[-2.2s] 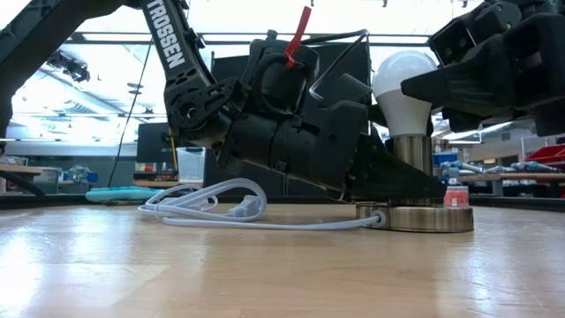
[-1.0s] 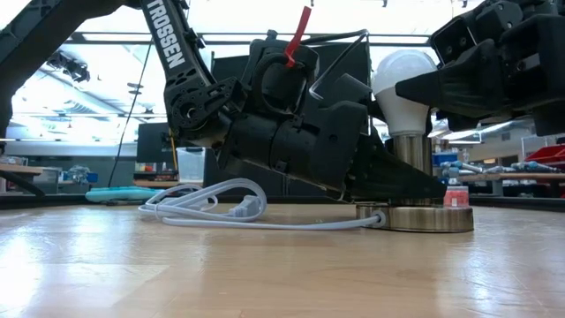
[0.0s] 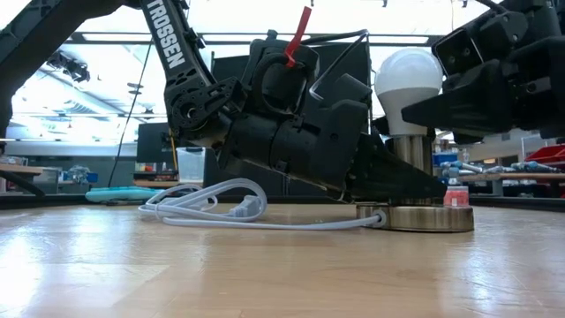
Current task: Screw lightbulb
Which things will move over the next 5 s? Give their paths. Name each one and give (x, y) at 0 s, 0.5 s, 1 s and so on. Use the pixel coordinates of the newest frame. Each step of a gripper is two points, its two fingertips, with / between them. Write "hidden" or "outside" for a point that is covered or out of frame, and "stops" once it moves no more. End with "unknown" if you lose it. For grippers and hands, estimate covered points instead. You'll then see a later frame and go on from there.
robot's right gripper: (401, 115)/(371, 125) (411, 99)/(370, 115) (394, 92)/(357, 109) (388, 85)/(357, 105) (385, 86)/(358, 104) (396, 115)/(364, 130) (428, 126)/(389, 142) (434, 122)/(404, 134) (418, 118)/(392, 127) (414, 126)/(387, 133) (406, 133)/(383, 140)

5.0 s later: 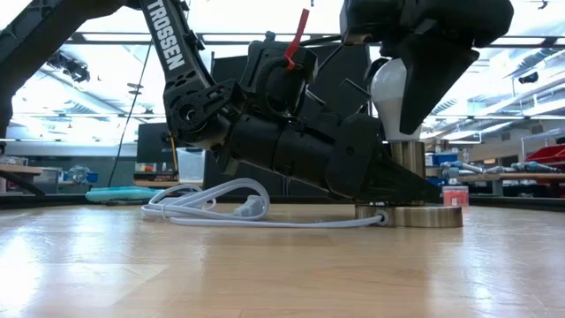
robot's right gripper: (406, 133)/(383, 140) (405, 132)/(370, 135) (412, 133)/(371, 134) (404, 131)/(372, 134) (402, 130)/(374, 135) (394, 128)/(383, 138) (379, 126)/(390, 140) (372, 121)/(377, 137) (380, 112)/(383, 128) (383, 108)/(384, 122) (399, 105)/(376, 116)

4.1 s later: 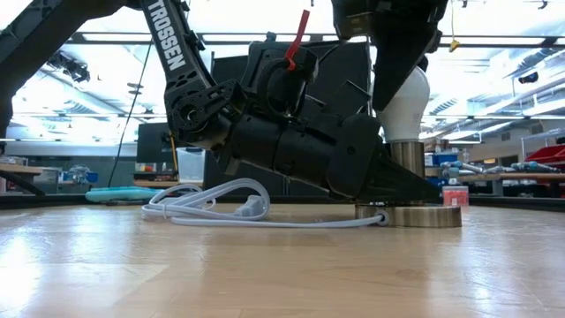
robot's right gripper: (378, 109)/(380, 123) (391, 109)/(387, 122) (400, 106)/(374, 115) (410, 107)/(371, 113) (432, 117)/(373, 116) (427, 119)/(371, 116) (416, 123)/(367, 121) (415, 123)/(366, 122) (409, 122)/(368, 122) (408, 122)/(369, 123) (397, 121)/(372, 129)

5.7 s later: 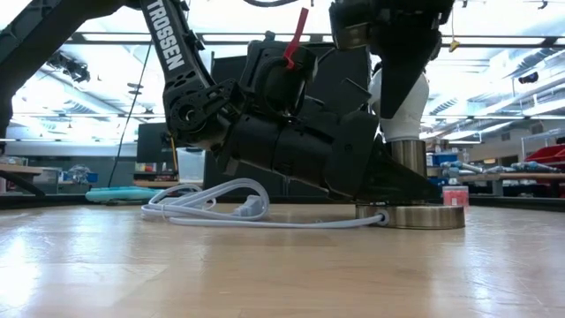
robot's right gripper: (383, 115)/(383, 131) (375, 114)/(386, 132) (377, 107)/(373, 131) (371, 106)/(363, 128) (400, 110)/(372, 127) (420, 118)/(368, 122) (419, 122)/(360, 118) (429, 124)/(370, 121) (426, 122)/(373, 120) (416, 122)/(370, 124) (414, 121)/(371, 124)

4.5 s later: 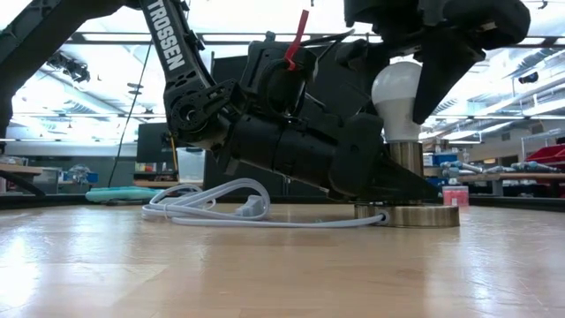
white light bulb: (402, 102) (400, 103) (398, 104) (390, 105) (382, 105) (376, 107) (385, 108) (392, 109) (392, 109) (392, 109) (386, 109)
brushed metal lamp base with white cord: (406, 190) (406, 190) (406, 190) (393, 190) (380, 189) stops
robot's left gripper: (419, 205)/(433, 204) (419, 205)/(433, 204) (418, 203)/(436, 203) (412, 204)/(430, 207) (382, 180)/(397, 181) (382, 187)/(396, 191) (380, 192)/(391, 199) stops
robot's right gripper: (416, 122)/(370, 124) (414, 121)/(371, 124) (415, 121)/(372, 125) (417, 122)/(374, 126) (400, 120)/(362, 124) (395, 122)/(359, 126) (392, 122)/(358, 129) (378, 116)/(347, 123) (356, 74)/(331, 91) (422, 66)/(394, 77) (421, 90)/(398, 95)

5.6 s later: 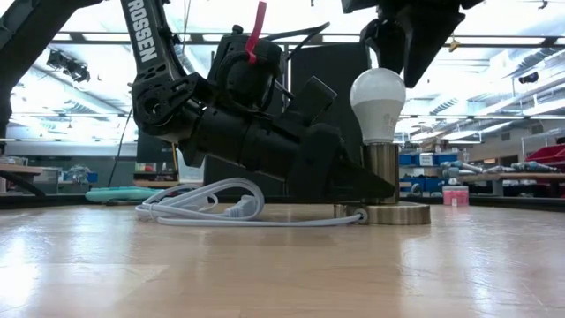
white light bulb: (378, 107) (375, 107) (375, 107) (375, 107) (375, 107) (367, 108) (365, 109) (378, 106) (373, 106) stops
robot's right gripper: (410, 87)/(387, 94) (422, 88)/(396, 95) (416, 82)/(382, 95) (424, 106)/(371, 107) (407, 107)/(345, 101) (403, 117)/(338, 108) (399, 122)/(338, 113) (404, 122)/(347, 115) (400, 119)/(345, 115) (393, 116)/(343, 116) (398, 113)/(340, 114)

